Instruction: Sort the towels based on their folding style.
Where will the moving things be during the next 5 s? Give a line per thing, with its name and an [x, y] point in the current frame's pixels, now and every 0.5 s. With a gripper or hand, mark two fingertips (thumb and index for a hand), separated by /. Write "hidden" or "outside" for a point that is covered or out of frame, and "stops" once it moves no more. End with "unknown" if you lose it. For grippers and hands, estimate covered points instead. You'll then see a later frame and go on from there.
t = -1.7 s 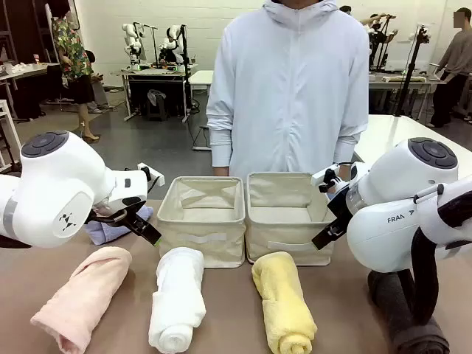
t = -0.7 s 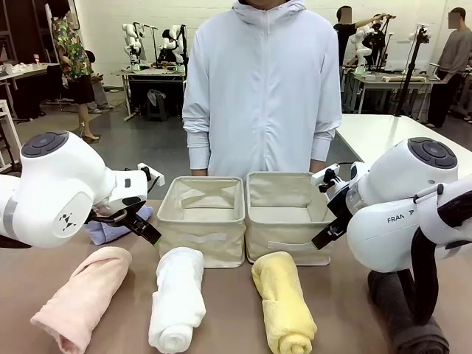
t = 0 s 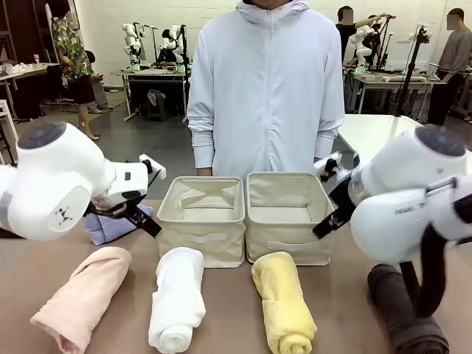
pink rolled towel: [85, 299] [85, 299] [85, 299] [85, 299] [85, 299] [85, 299] [85, 299] [86, 300] [88, 280] [123, 224] [264, 173]
hand on the left: outside outside outside outside outside [237, 152]/[239, 164] [202, 192]/[190, 204] [144, 259]/[109, 269] [112, 276]/[61, 281] [147, 218]/[102, 218] [274, 169]/[266, 183]
robot's left gripper: [157, 237]/[135, 220] [126, 177]/[101, 150] [119, 162]/[93, 134] [90, 152]/[87, 132] outside/[13, 117] outside/[4, 100] outside/[11, 96] outside/[8, 97] stops
robot's right gripper: [340, 222]/[315, 238] [399, 121]/[360, 141] [401, 105]/[361, 127] [395, 111]/[371, 119] [450, 120]/[456, 113] outside outside outside stops

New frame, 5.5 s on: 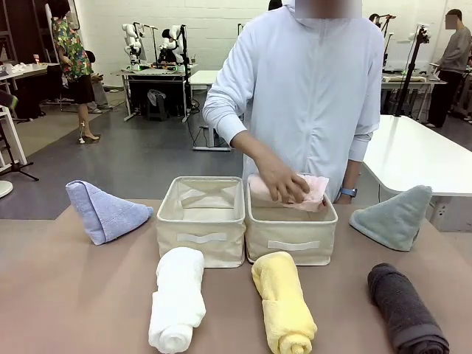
pink rolled towel: [288, 192] [285, 201] [284, 206] stops
blue triangle-folded towel: [105, 214] [105, 214] [104, 214] [103, 214] [103, 214] [103, 214] [103, 214] [102, 214] [101, 213] [91, 211] [77, 208]
hand on the left: [308, 190]/[302, 201] [306, 187]/[300, 196] [305, 184]/[299, 193] outside outside outside outside outside [246, 160]/[242, 172] [247, 184]/[242, 197] [249, 224]/[243, 240]
robot's left gripper: outside/[16, 105] [86, 159]/[75, 150] [90, 193]/[75, 185] [89, 192]/[75, 185] [90, 186]/[75, 178] [88, 181]/[69, 172] [94, 197]/[74, 189] [92, 197]/[77, 191] [89, 198]/[80, 194] [86, 197]/[83, 196] [69, 188]/[66, 187]

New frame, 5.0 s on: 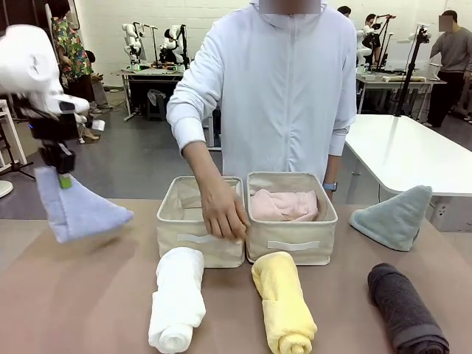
yellow rolled towel: [285, 304] [285, 304] [282, 255] [279, 206] [281, 183] [291, 197] [287, 218] stops
blue triangle-folded towel: [77, 208] [18, 156] [43, 154] [67, 152] [58, 152] [0, 155] [94, 139] [145, 149] [160, 154] [178, 161] [193, 178]
hand on the left: [249, 224]/[243, 240] [302, 278]/[269, 322] [295, 236]/[269, 272] [288, 194]/[269, 222] [293, 176]/[275, 196] [314, 192]/[293, 204] [302, 220]/[286, 223] [302, 212]/[291, 221] [268, 162]/[265, 171] outside outside
robot's left gripper: [69, 188]/[66, 187] outside outside [35, 108]/[36, 105] outside outside [73, 104]/[75, 100] [138, 120]/[139, 117] [147, 126]/[148, 123] [174, 130]/[175, 127] [185, 155]/[186, 152]

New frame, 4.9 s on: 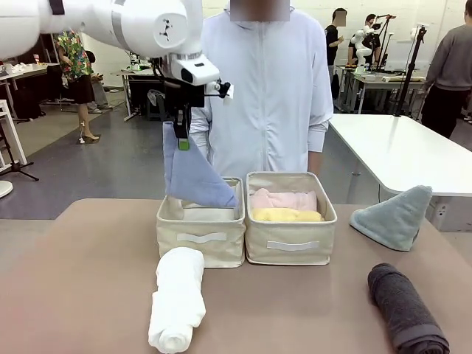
dark gray rolled towel: [406, 310] [406, 310] [406, 310] [406, 310] [406, 310] [406, 310] [404, 309] [402, 308] [389, 260] [353, 172] [298, 170]
blue triangle-folded towel: [193, 173] [192, 197] [189, 207] [186, 213] stops
hand on the right: outside outside outside outside [329, 200]/[333, 211] [350, 172]/[347, 187] [360, 229]/[382, 243] [370, 286]/[417, 300] [365, 247]/[413, 258] [333, 161]/[371, 164] [302, 167]/[303, 184]
robot's left gripper: [184, 149]/[185, 146] [188, 175]/[188, 172] [182, 194]/[183, 192] [182, 195]/[183, 191] [181, 194]/[184, 186] [179, 183]/[184, 174] [114, 114]/[126, 101] [88, 154]/[100, 140] [88, 153]/[99, 138] [88, 150]/[101, 136] [16, 120]/[49, 108]

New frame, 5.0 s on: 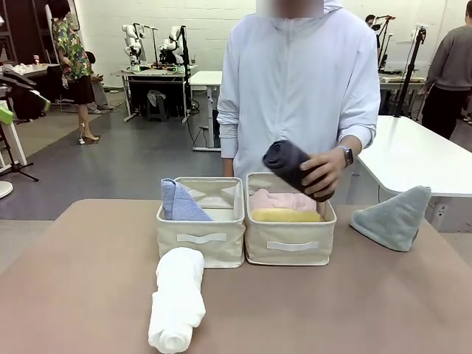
dark gray rolled towel: [298, 170] [286, 206] [286, 229] stops
gray-green triangle-folded towel: [396, 220] [396, 220] [396, 220] [396, 220] [396, 220] [396, 220] [396, 220] [396, 220] [396, 220] [396, 215] [397, 189]
hand on the right: [302, 167]/[303, 184] [275, 199]/[285, 215] [288, 212]/[284, 225] [285, 197]/[285, 211] outside outside outside outside outside outside outside
robot's left gripper: [16, 120]/[49, 108] [11, 124]/[41, 114] [10, 127]/[38, 118] stops
robot's right gripper: outside outside outside [446, 116]/[444, 119] [433, 164]/[417, 174] [445, 188]/[428, 199] [444, 185]/[427, 197] [432, 194]/[422, 208] [425, 208]/[420, 216] [425, 209]/[421, 216] [423, 212]/[422, 213]

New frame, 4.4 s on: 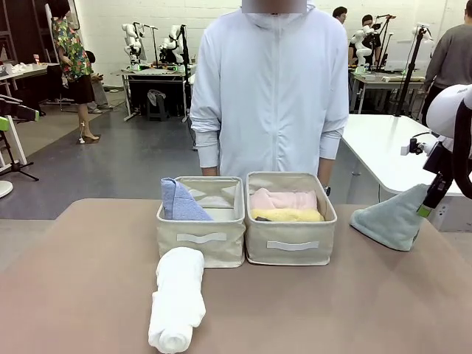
white rolled towel: [177, 299] [177, 301] [177, 302] [176, 296] [206, 226] [256, 182] [282, 179] [285, 183] [283, 191] stops
gray-green triangle-folded towel: [396, 220] [397, 195] [398, 169] [395, 143] [388, 150] [411, 160] [471, 169] [471, 174] [471, 177] [471, 177] [409, 165]
hand on the left: outside outside outside [198, 283]/[151, 304] [224, 209]/[180, 228] [259, 161]/[241, 190] [288, 167]/[281, 188] [302, 171]/[290, 183] [289, 154]/[284, 167] outside outside
robot's right gripper: [423, 212]/[422, 214] [423, 212]/[422, 214] [424, 188]/[423, 189] [437, 129]/[436, 130] [429, 134]/[428, 136] [466, 141]/[465, 143] outside outside outside outside [440, 147]/[439, 148]

